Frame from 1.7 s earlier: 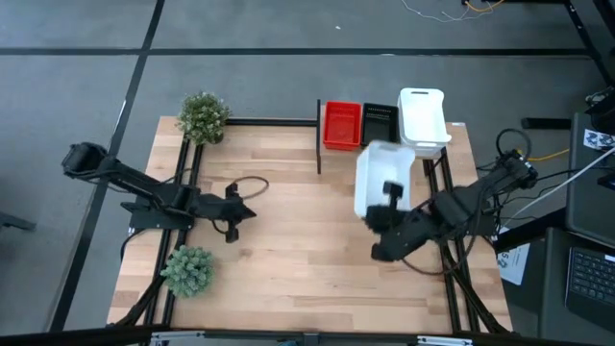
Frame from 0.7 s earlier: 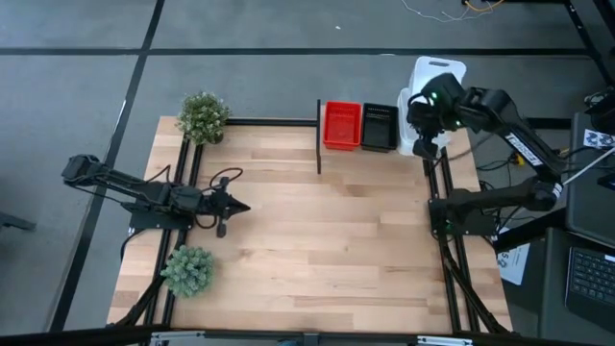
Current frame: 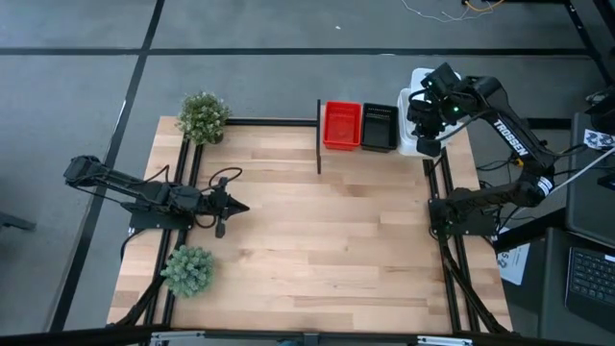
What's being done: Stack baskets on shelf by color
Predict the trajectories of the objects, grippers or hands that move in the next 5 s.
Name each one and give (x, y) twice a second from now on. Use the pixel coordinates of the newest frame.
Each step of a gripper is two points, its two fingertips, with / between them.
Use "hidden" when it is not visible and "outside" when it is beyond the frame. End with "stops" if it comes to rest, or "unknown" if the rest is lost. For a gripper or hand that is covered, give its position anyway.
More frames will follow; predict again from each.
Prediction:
robot's right gripper: (412, 135)/(412, 135) (414, 141)/(414, 141) (411, 141)/(412, 136) (400, 137)/(401, 132) (379, 168)/(380, 162) (381, 166)/(382, 159) (383, 158)/(384, 152) (373, 174)/(375, 168) (355, 221)/(355, 214) (363, 238)/(362, 231) (376, 235)/(375, 229)

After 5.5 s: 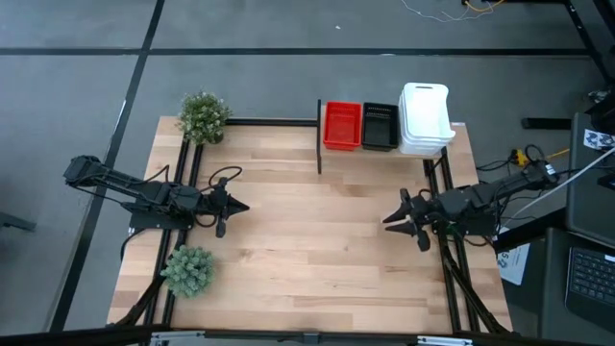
robot's right gripper: (385, 229)/(383, 223) (392, 226)/(390, 220) (390, 216)/(388, 210) (387, 207)/(387, 201) stops

